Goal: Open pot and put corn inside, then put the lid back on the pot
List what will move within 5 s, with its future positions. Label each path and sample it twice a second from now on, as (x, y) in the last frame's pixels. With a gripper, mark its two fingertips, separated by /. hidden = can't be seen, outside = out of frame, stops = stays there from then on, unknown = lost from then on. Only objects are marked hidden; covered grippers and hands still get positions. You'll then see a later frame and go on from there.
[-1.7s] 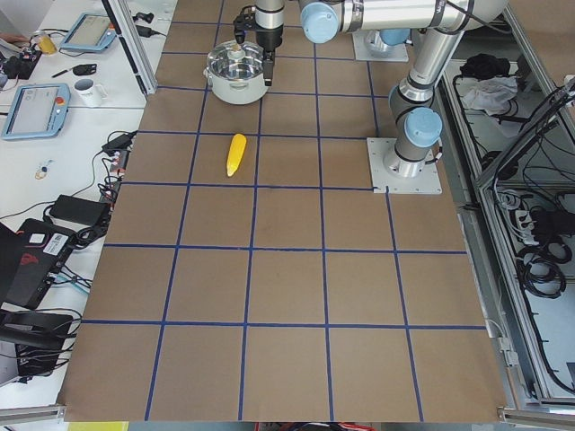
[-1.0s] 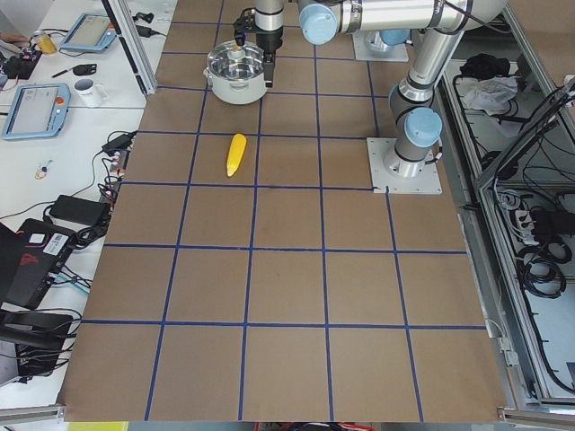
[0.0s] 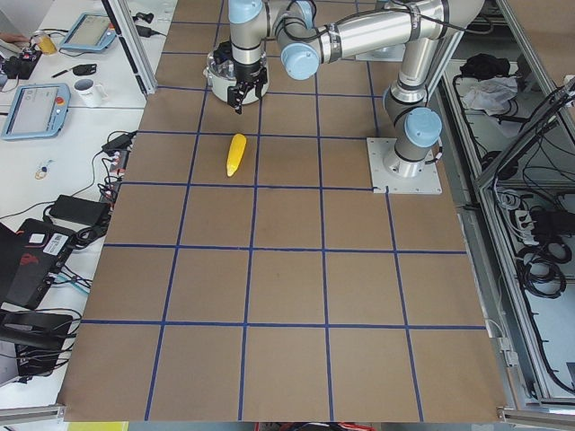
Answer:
yellow corn cob: (236, 154) (236, 154) (236, 154) (236, 154) (236, 154) (236, 154) (233, 153) (231, 141) (229, 129) (238, 93) (242, 69)
glass pot lid: (236, 60) (236, 60) (236, 60) (236, 60) (236, 60) (236, 60) (236, 59) (238, 49) (239, 40) hidden hidden
robot's left gripper: (240, 114)/(258, 99) (229, 129)/(253, 119) (222, 143)/(246, 138) (218, 150)/(241, 150) (220, 156)/(243, 155) (224, 161)/(246, 159) (230, 163)/(241, 163) (228, 156)/(239, 156) (228, 137)/(236, 136) (234, 103)/(241, 102) (237, 74)/(244, 72)
robot's right gripper: outside outside (230, 22)/(234, 10) (227, 48)/(232, 36) (229, 58)/(232, 45) (230, 60)/(232, 47) (232, 60)/(233, 50) (232, 58)/(233, 51) (235, 38)/(236, 31) outside outside

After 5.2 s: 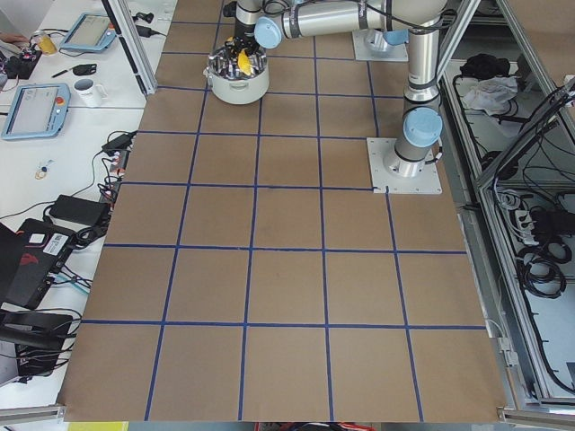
glass pot lid: hidden hidden hidden hidden hidden hidden (243, 22) (241, 35) (237, 54) (237, 58) (237, 59)
robot's left gripper: (237, 68)/(243, 66) (234, 62)/(241, 61) (235, 65)/(241, 65) (234, 67)/(242, 67) (226, 59)/(247, 59) (219, 53)/(240, 50) (219, 66)/(237, 55) (240, 72)/(249, 58) (251, 82)/(256, 66) (257, 83)/(259, 67) (264, 81)/(264, 65)
robot's right gripper: outside outside outside outside outside outside (247, 0)/outside (236, 44)/(238, 38) (232, 53)/(235, 47) stops

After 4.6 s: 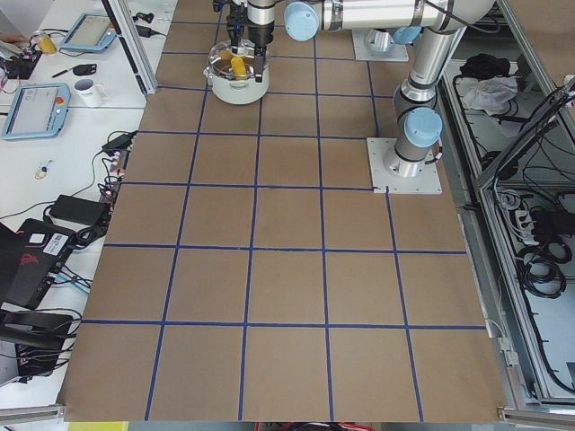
robot's left gripper: (259, 83)/(260, 67) (264, 82)/(265, 65) (266, 89)/(266, 72) stops

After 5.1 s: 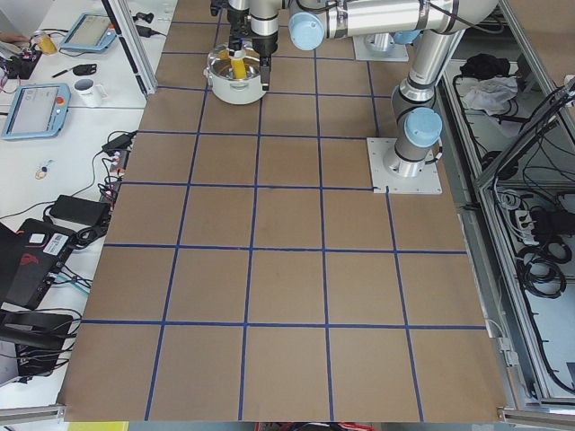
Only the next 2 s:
robot's right gripper: (231, 58)/(234, 46) (234, 36)/(237, 24) outside outside outside

